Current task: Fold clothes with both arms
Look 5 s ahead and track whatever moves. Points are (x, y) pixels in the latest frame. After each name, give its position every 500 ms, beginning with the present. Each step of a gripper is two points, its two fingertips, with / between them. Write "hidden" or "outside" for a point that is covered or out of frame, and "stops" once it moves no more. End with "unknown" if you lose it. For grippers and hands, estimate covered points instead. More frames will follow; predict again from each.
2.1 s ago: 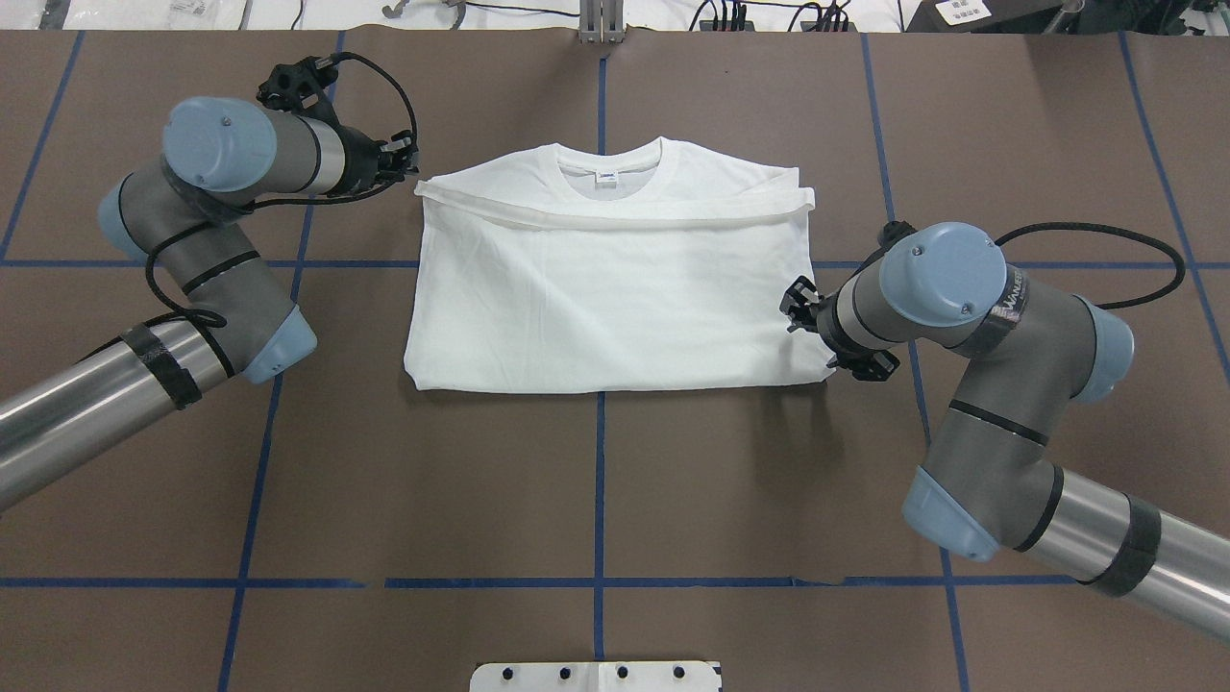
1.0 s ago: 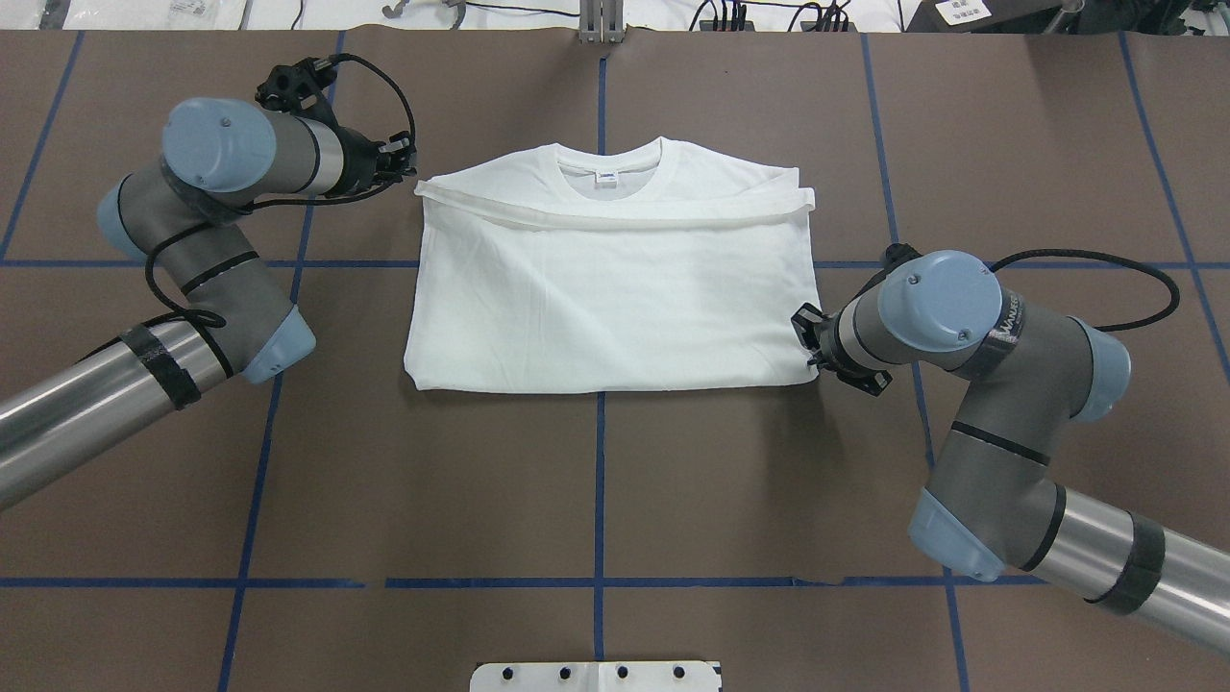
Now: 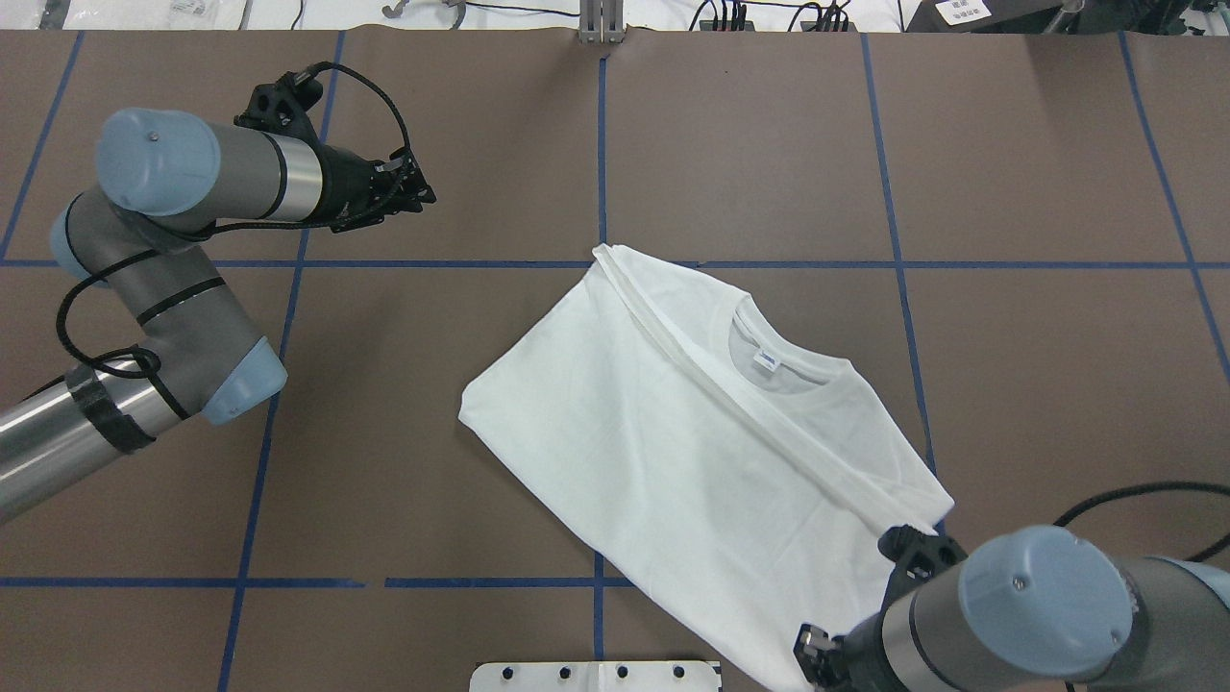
white T-shirt: (709, 457) (715, 487) (719, 507) (719, 507) (719, 507) (719, 507) (717, 505) (703, 486) (647, 436) (590, 352) (571, 329)
robot's left gripper: (422, 204)/(434, 196) (437, 283)/(451, 269) (468, 411)/(492, 385) (479, 468)/(505, 442) (475, 480)/(502, 454) (479, 497)/(503, 475) (483, 474)/(487, 471) (471, 422)/(472, 421) (446, 293)/(447, 293) (458, 165)/(458, 164) (462, 139)/(468, 135)
robot's right gripper: (819, 685)/(821, 686) outside (808, 492)/(872, 556) (806, 359)/(861, 424) (799, 351)/(854, 416) (799, 351)/(854, 417) (799, 351)/(854, 417) (800, 352)/(855, 417) (795, 350)/(850, 415) (743, 336)/(797, 401) (694, 346)/(749, 405)

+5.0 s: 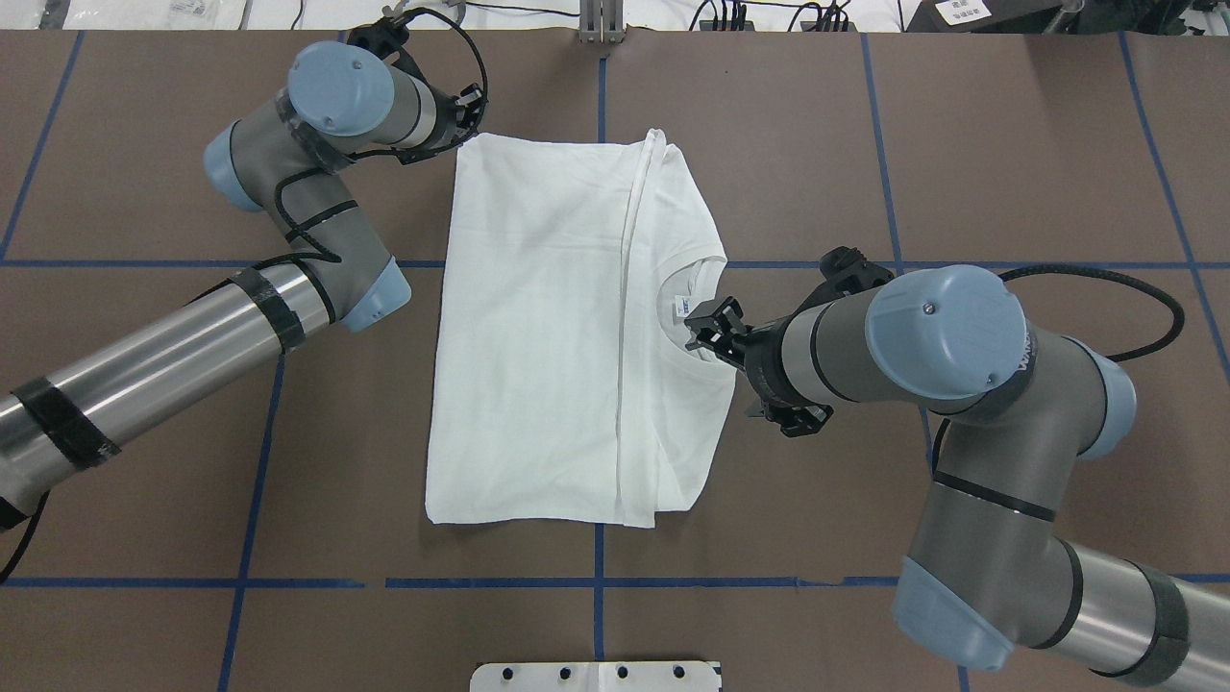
robot's left gripper: (462, 139)/(469, 134) (410, 138)/(425, 127) (387, 140)/(403, 129) stops
robot's right gripper: (694, 346)/(749, 406) (664, 424)/(736, 453) (613, 457)/(691, 457) (588, 473)/(660, 454) (608, 505)/(675, 480) (623, 514)/(688, 487) (672, 510)/(738, 480) (739, 521)/(810, 490) (687, 501)/(766, 499) (647, 474)/(710, 520) (650, 468)/(697, 528)

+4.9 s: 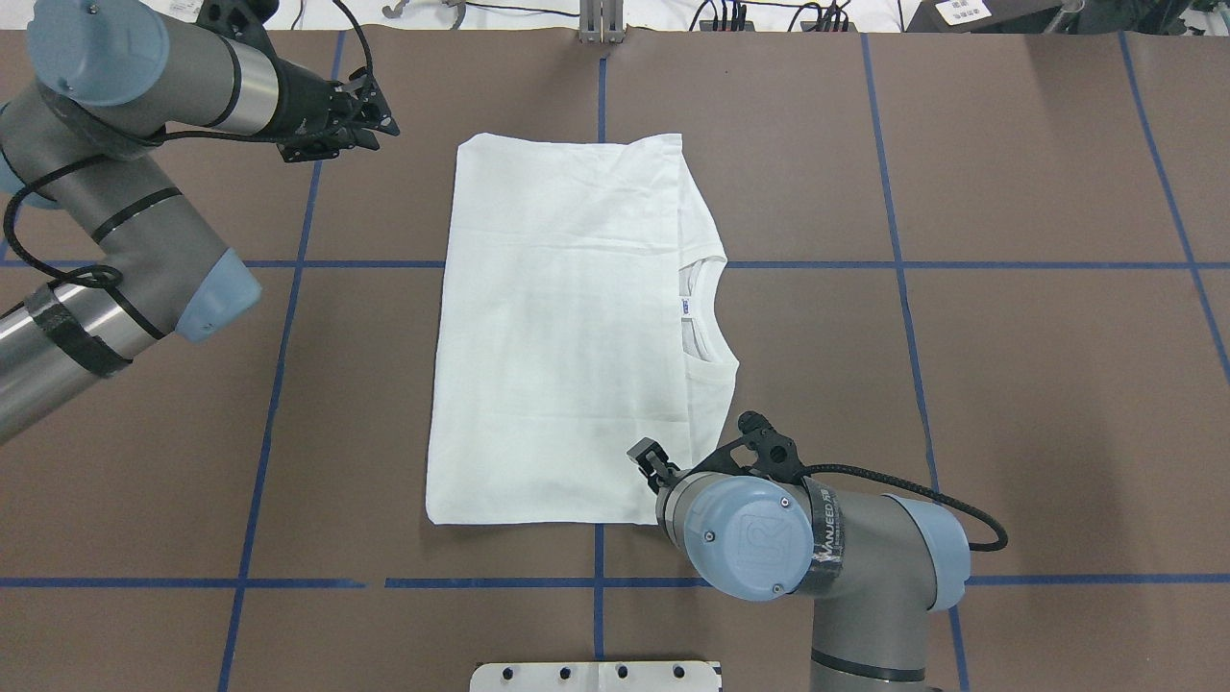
white T-shirt: (573, 329) (573, 329) (573, 329) (573, 329) (573, 329) (573, 329) (573, 329) (579, 334) (590, 348) stops
robot's left gripper: (378, 142)/(397, 129) (377, 141)/(396, 127) (377, 142)/(396, 128) (376, 142)/(395, 128) (375, 142)/(395, 128) (375, 142)/(395, 128) (376, 141)/(395, 127) (372, 162)/(391, 147) (402, 312)/(422, 293) (435, 455)/(462, 431) (441, 530)/(479, 497)
robot's right gripper: (650, 468)/(698, 527) (652, 469)/(697, 529) (653, 475)/(696, 532) (656, 484)/(692, 532) (658, 492)/(686, 529) (669, 505)/(671, 507) (669, 494)/(671, 496) (681, 500)/(682, 502) (695, 514)/(696, 516) (703, 518)/(705, 520) (703, 519)/(705, 522)

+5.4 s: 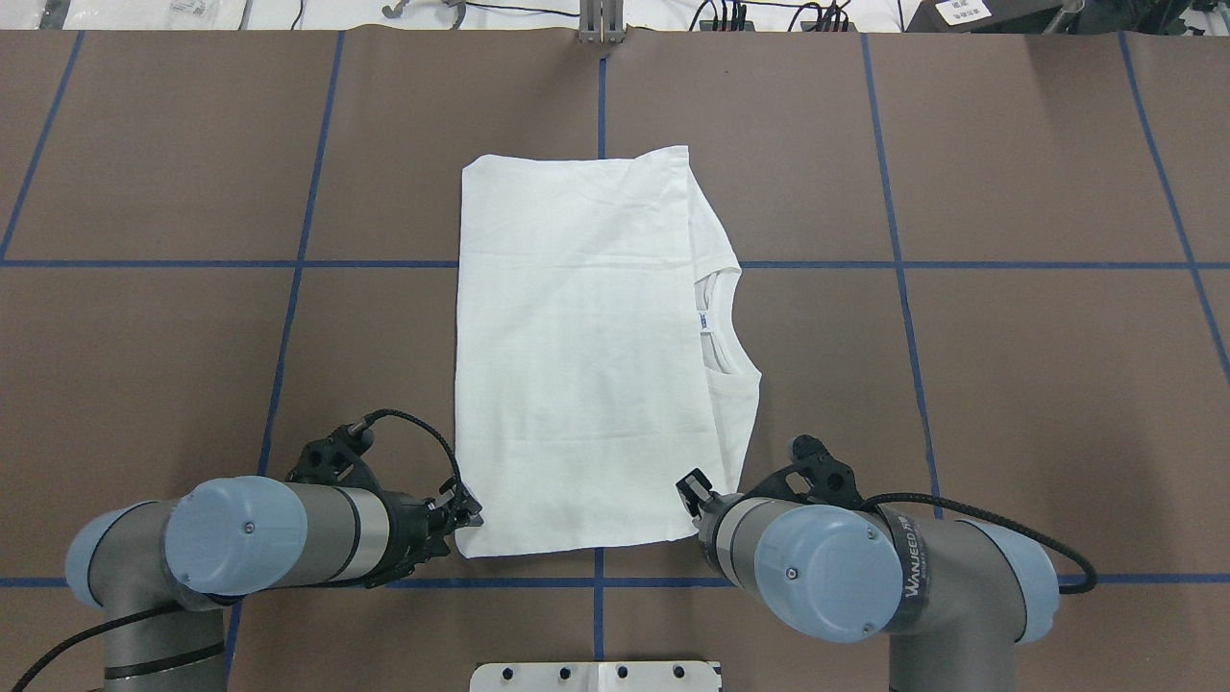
white T-shirt: (596, 356) (596, 356) (596, 356) (596, 361) (596, 386) (598, 406) (600, 369) (600, 344) (595, 335) (590, 325) (588, 321)
robot's left gripper: (447, 544)/(478, 517) (450, 561)/(481, 535) (457, 567)/(479, 547) (471, 557)/(472, 556) (472, 580)/(473, 579) (473, 595)/(474, 594) (477, 419)/(478, 418) (460, 293)/(461, 293) (453, 242)/(454, 242) (449, 225)/(451, 224) (402, 186)/(421, 176)
robot's right gripper: (702, 519)/(704, 522) (703, 520)/(704, 522) (703, 520)/(705, 522) (703, 521)/(705, 524) (701, 549)/(703, 551) (718, 537)/(720, 540) (706, 395)/(708, 398) (694, 292)/(696, 294) (665, 231)/(667, 232) (662, 210)/(682, 228) (725, 140)/(782, 177)

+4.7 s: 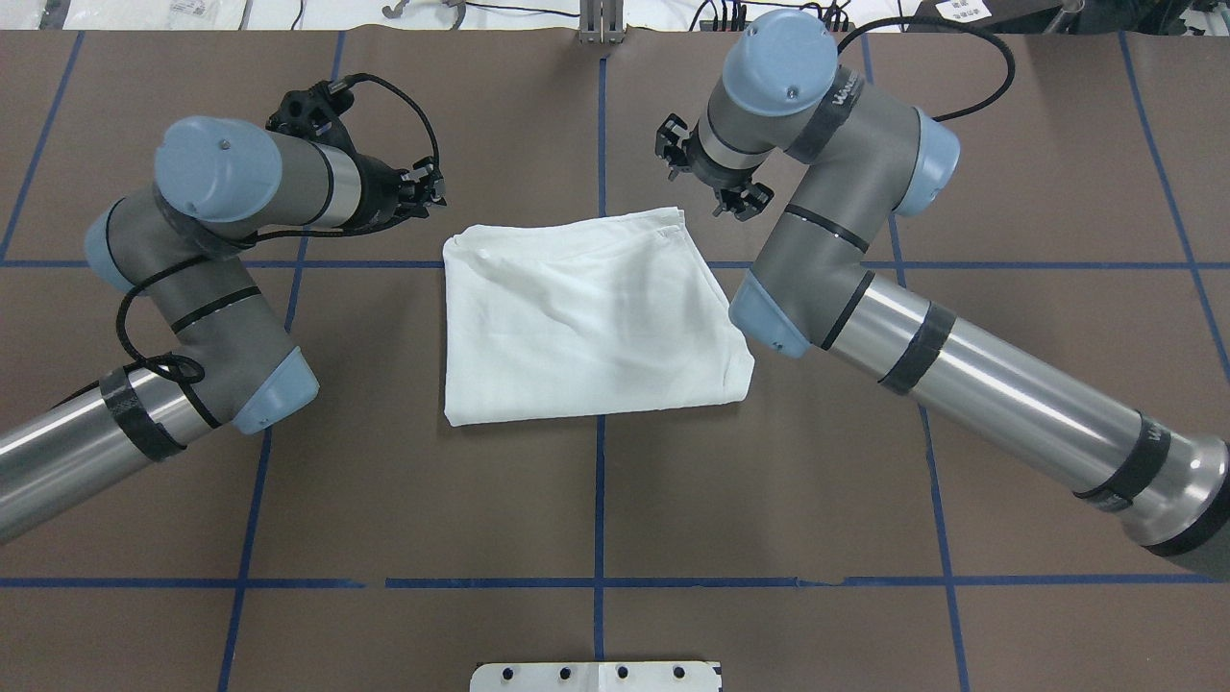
robot's left gripper: (428, 208)/(440, 201) (378, 170)/(398, 162) (228, 147)/(249, 147) outside/(15, 109) outside outside outside outside outside outside outside
robot's right gripper: (681, 176)/(719, 205) (776, 135)/(837, 168) (975, 169)/(1045, 177) (1218, 194)/outside outside outside outside outside outside outside outside

